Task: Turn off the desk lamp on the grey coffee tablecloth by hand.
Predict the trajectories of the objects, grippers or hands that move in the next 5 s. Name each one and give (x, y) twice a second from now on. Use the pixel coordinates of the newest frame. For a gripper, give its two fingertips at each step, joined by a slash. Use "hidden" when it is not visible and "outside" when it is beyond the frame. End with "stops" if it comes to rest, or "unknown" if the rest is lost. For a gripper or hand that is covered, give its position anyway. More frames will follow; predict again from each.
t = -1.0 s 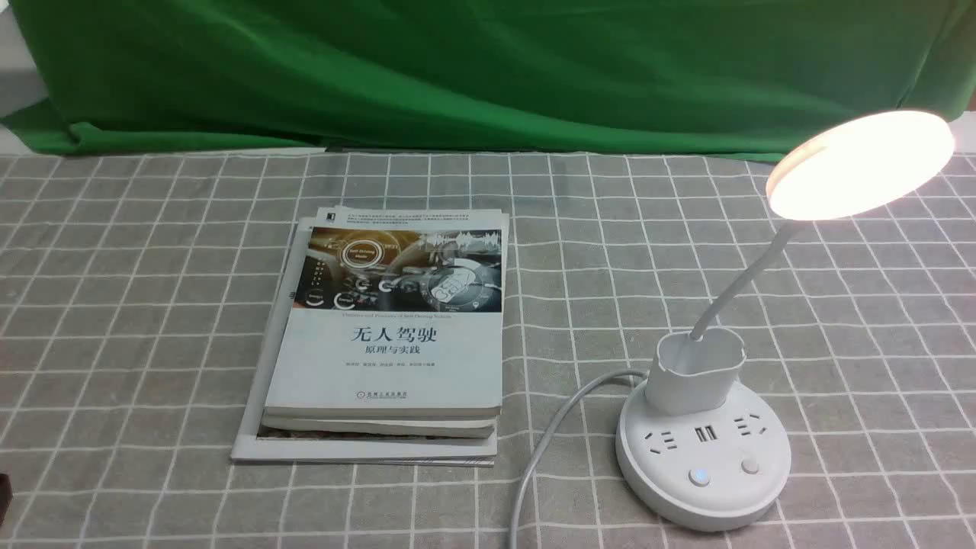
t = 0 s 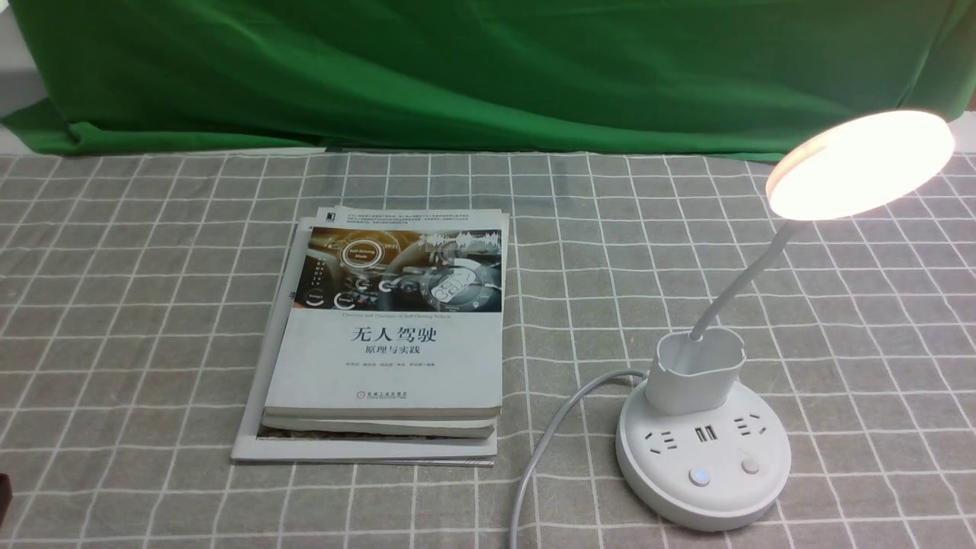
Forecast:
robot's right gripper: outside outside outside (860, 473)/(866, 472) (786, 485)/(791, 484) (754, 456)/(759, 454) (747, 440)/(752, 439) (868, 361)/(873, 360) outside outside outside

